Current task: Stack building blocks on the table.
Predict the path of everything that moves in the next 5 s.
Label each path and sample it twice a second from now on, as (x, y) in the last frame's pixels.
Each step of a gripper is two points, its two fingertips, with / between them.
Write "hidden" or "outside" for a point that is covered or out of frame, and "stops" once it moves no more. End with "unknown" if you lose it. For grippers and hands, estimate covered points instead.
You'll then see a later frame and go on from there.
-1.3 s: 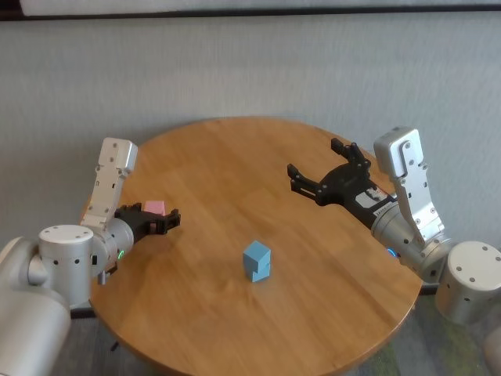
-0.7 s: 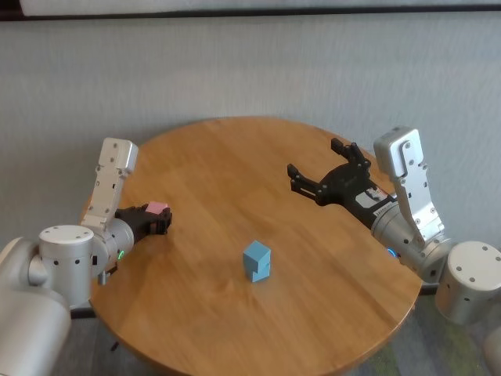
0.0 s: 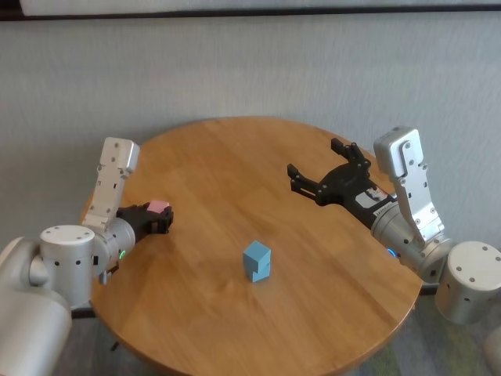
pink cube block: (158, 211) (181, 213) (203, 215) (224, 219) (237, 228) (247, 236) (251, 240) (253, 243) (250, 242) stops
robot's left gripper: (152, 205)/(168, 208) (172, 199)/(188, 204) (197, 206)/(214, 212) (217, 212)/(233, 220) (231, 223)/(247, 231) (238, 230)/(255, 238) (243, 233)/(259, 241) (242, 236)/(258, 244) (238, 237)/(255, 245) (238, 237)/(256, 246) (233, 233)/(261, 247)

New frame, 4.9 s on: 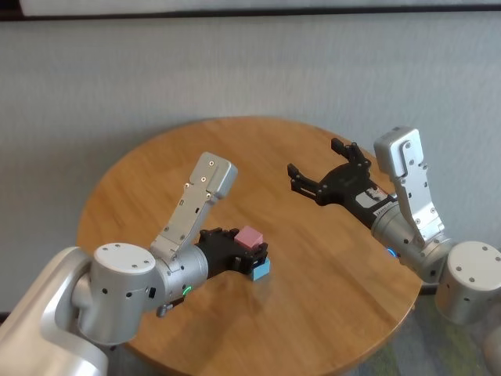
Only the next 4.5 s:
robot's left gripper: (234, 235)/(260, 248) (226, 224)/(263, 242) (213, 204)/(256, 222) (181, 180)/(228, 192) (149, 169)/(198, 178) (136, 167)/(187, 174) (139, 167)/(190, 175) (144, 165)/(194, 173) stops
robot's right gripper: (287, 169)/(327, 146) (287, 169)/(327, 146) (287, 169)/(327, 146) (285, 169)/(325, 146) (273, 167)/(313, 142) (265, 166)/(304, 140) (271, 171)/(312, 146) (284, 175)/(326, 151) (288, 174)/(331, 151) (288, 175)/(330, 151)

